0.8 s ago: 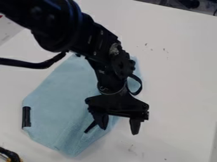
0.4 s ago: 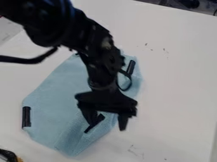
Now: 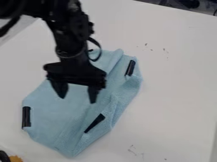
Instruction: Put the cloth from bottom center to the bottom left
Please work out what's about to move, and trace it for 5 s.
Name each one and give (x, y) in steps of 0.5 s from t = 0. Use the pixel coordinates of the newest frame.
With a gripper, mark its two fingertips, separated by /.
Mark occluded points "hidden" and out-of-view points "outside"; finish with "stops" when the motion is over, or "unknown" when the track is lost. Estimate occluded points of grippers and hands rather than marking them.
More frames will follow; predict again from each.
light blue cloth with black clips: (82, 100) (82, 100) (82, 100) (83, 99) (73, 100) (54, 102) (53, 101) (53, 101) (52, 101) (51, 101) (49, 101)
black robot gripper: (63, 98)/(93, 103) (38, 108)/(66, 111) (14, 118)/(40, 119) (22, 118)/(35, 119) (13, 118)/(19, 118) (0, 121)/(1, 120) (0, 117)/(0, 117) (0, 112)/(0, 112) outside outside outside

